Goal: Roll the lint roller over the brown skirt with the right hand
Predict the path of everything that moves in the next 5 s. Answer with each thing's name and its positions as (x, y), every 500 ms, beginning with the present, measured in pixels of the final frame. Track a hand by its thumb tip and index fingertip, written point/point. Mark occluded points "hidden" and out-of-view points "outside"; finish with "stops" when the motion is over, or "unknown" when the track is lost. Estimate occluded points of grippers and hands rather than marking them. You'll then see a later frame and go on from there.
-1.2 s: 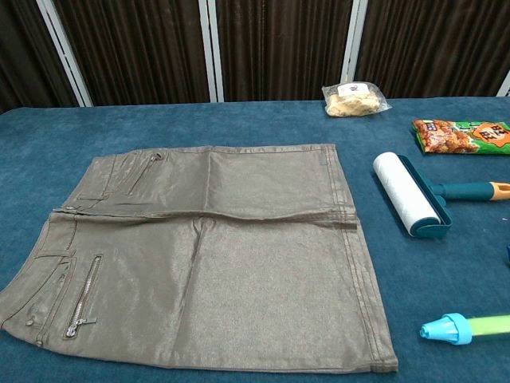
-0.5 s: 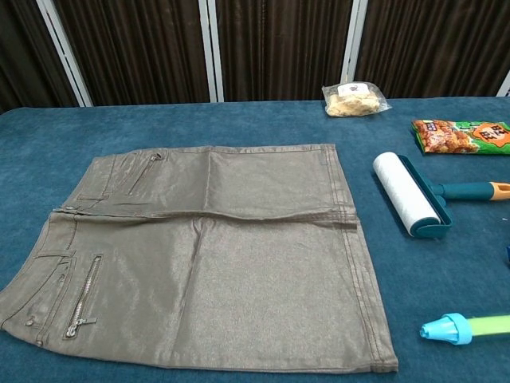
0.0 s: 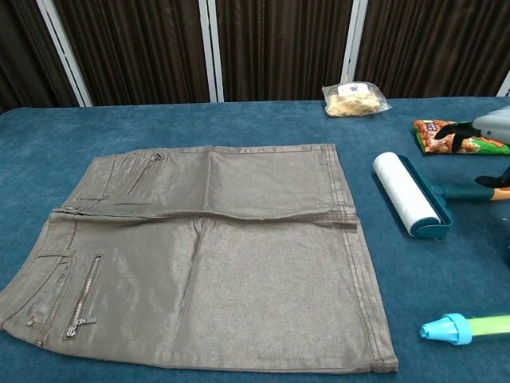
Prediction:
teal lint roller with white roll: (429, 194) (429, 194) (428, 189) (421, 174) (371, 148) (273, 215) (250, 262) (291, 222) (296, 220) (264, 264) (276, 251)
silver five-fingered robot hand: (476, 180)/(435, 137) (466, 199)/(424, 161) (461, 193)/(429, 168) (449, 175)/(428, 162) (404, 141)/(378, 130) (304, 180)/(274, 175) (271, 230)/(245, 227) (310, 200)/(288, 196) (314, 201)/(291, 196) (280, 243)/(255, 237) (292, 232)/(268, 224)

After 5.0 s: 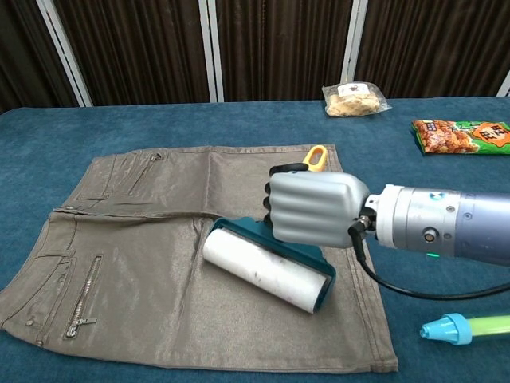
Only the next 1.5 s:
teal lint roller with white roll: (276, 251) (341, 195) (401, 169) (432, 166)
silver five-fingered robot hand: (292, 232)/(268, 224) (359, 182)/(339, 174) (423, 162)/(403, 151) (457, 161)/(437, 148)

